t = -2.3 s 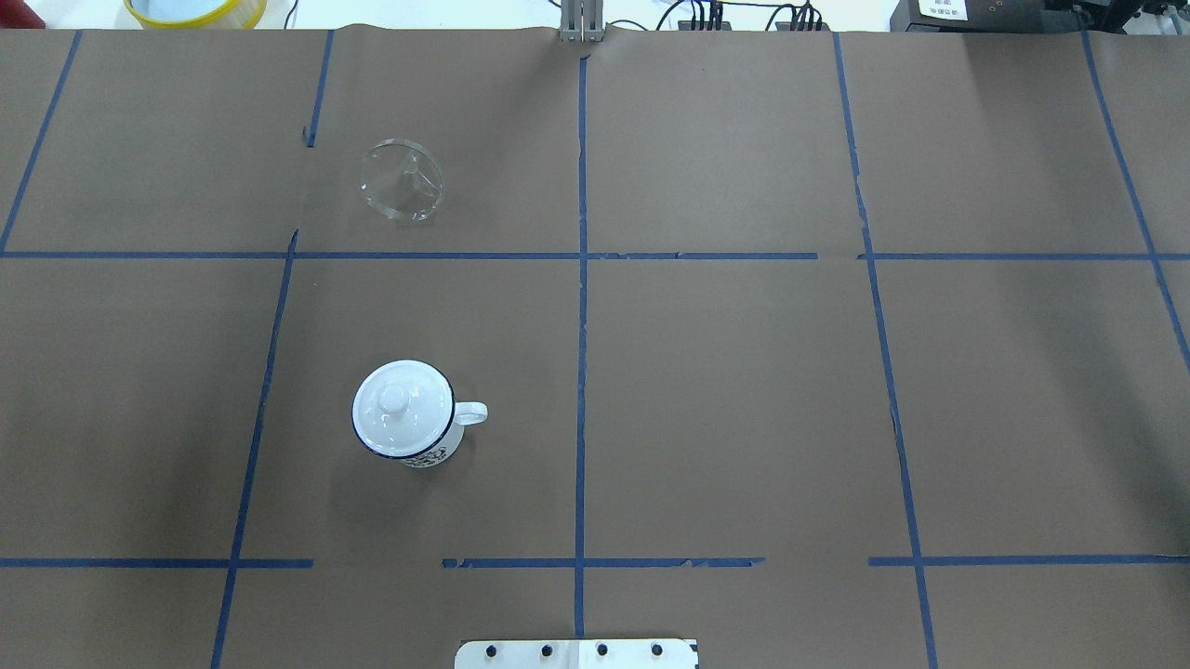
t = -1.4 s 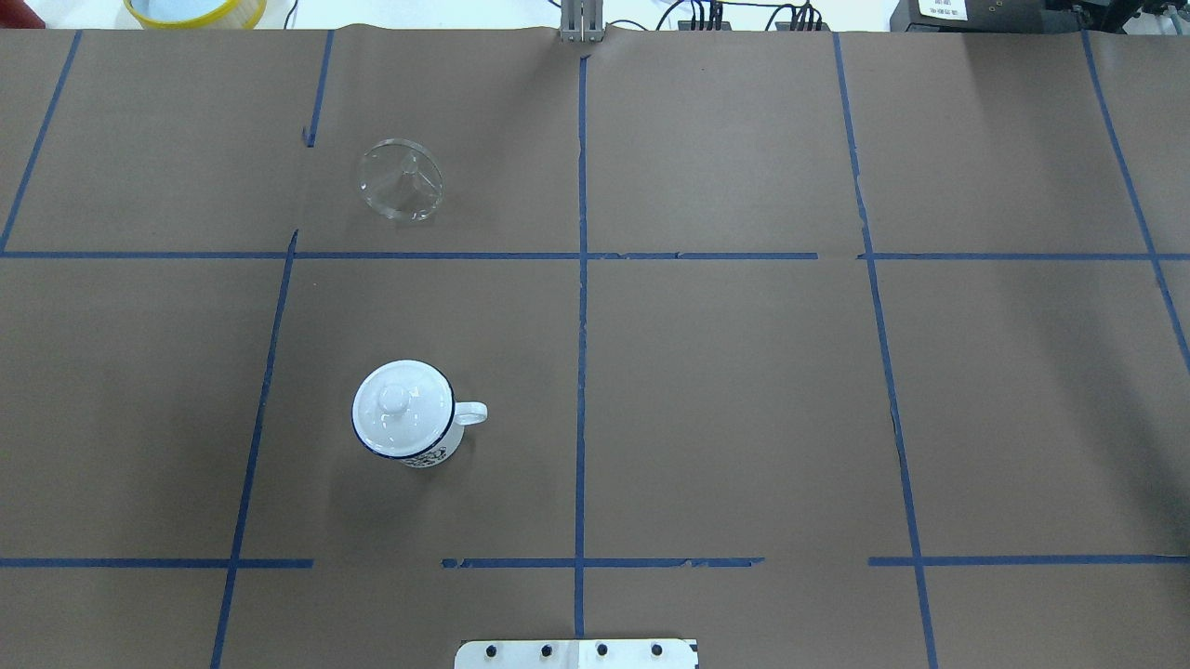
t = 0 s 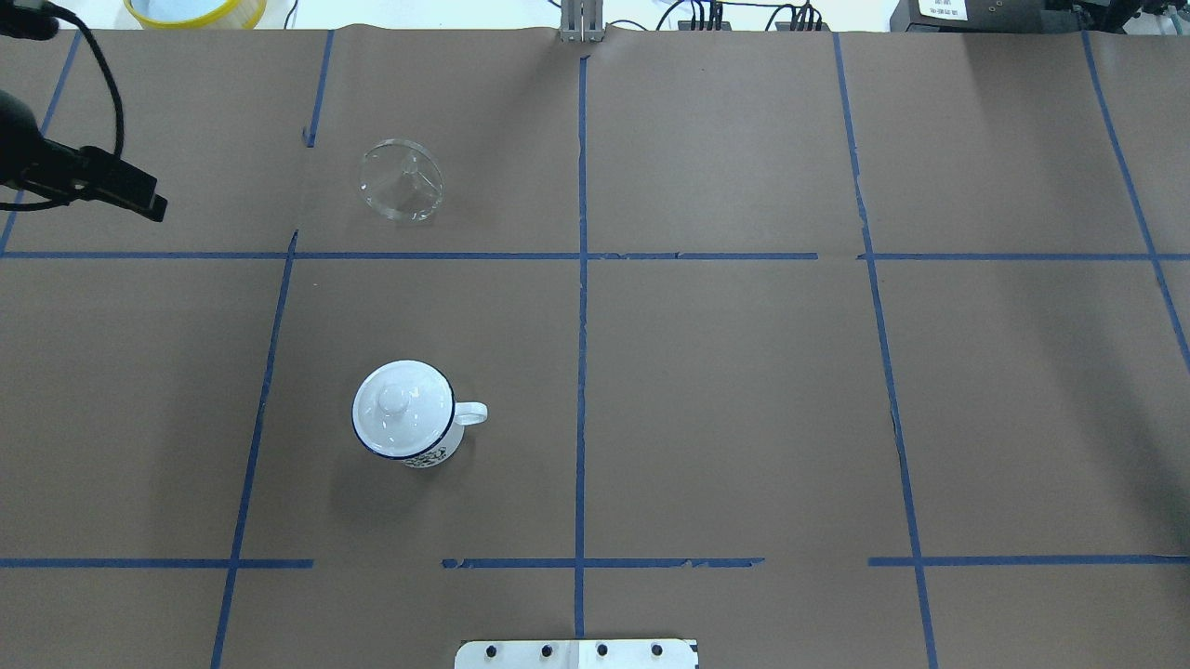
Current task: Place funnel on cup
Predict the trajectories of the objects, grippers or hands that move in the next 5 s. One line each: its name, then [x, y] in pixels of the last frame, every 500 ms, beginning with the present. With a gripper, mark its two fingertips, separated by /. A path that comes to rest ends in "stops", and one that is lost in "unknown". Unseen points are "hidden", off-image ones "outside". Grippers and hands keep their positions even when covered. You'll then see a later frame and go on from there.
white round lid: [402, 407] [402, 407] [402, 407] [402, 407] [402, 407] [402, 407] [402, 407] [370, 387] [306, 376] [273, 377] [288, 377]
robot's left gripper: [75, 196]/[160, 212] [234, 275]/[322, 285] [326, 363]/[413, 356] [363, 401]/[445, 387] [359, 403]/[433, 390] [368, 411]/[426, 402] [381, 411]/[415, 406] [358, 400]/[389, 395] [277, 368]/[311, 365] [247, 381]/[278, 379] [264, 381]/[292, 379]

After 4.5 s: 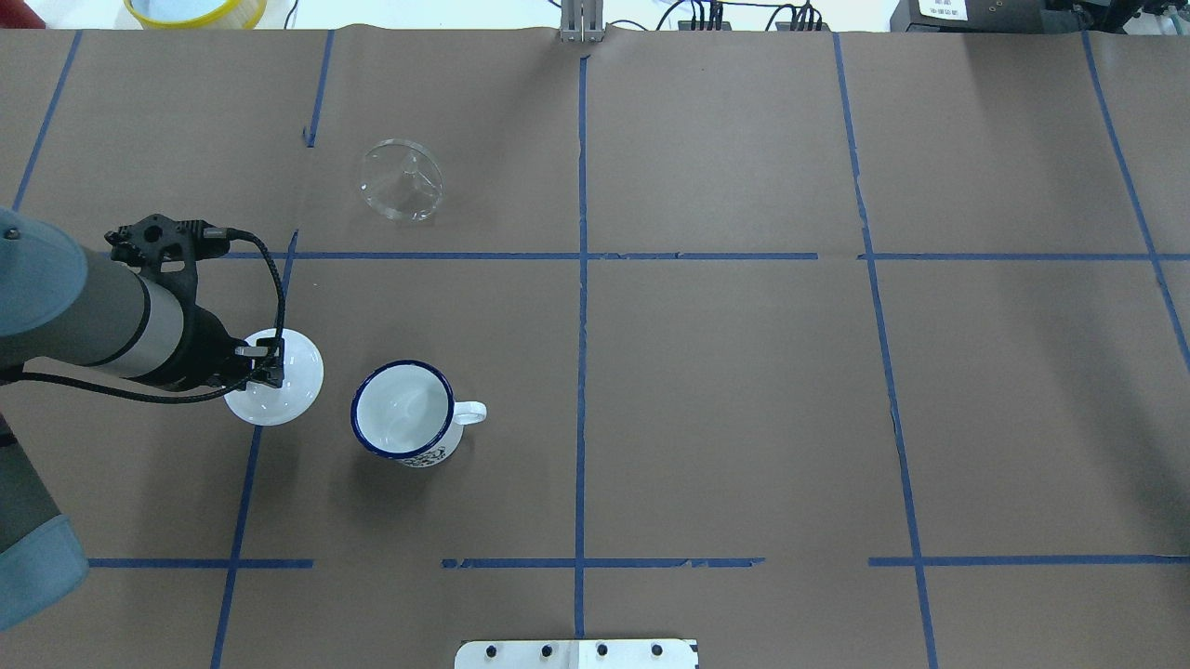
white round lid: [273, 377] [288, 377] [294, 377] stops
robot's left gripper: [247, 381]/[278, 379] [265, 381]/[292, 379] [277, 378]/[304, 376] [261, 371]/[320, 370] [240, 276]/[318, 263] [291, 204]/[356, 161] [352, 193]/[389, 134] [391, 194]/[421, 133] [398, 183]/[425, 123] [396, 182]/[421, 129] [411, 154]/[415, 146]

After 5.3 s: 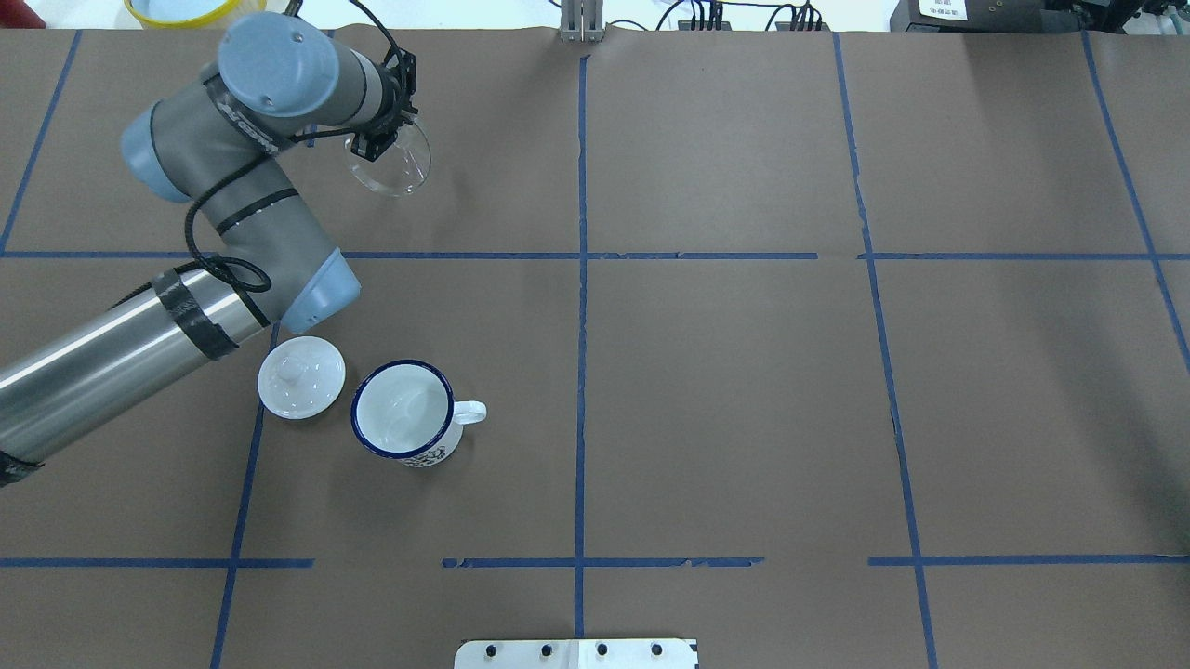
clear glass funnel: [389, 156] [337, 146] [309, 221] [335, 340] [368, 398] [394, 405] stops
robot's left gripper: [407, 119]/[409, 113] [369, 100]/[373, 93] [350, 183]/[357, 177] [390, 340]/[398, 337] [416, 385]/[425, 384] [423, 388]/[431, 386] [411, 386]/[461, 379] [380, 350]/[469, 343] [243, 200]/[335, 214] [55, 137]/[142, 163] outside

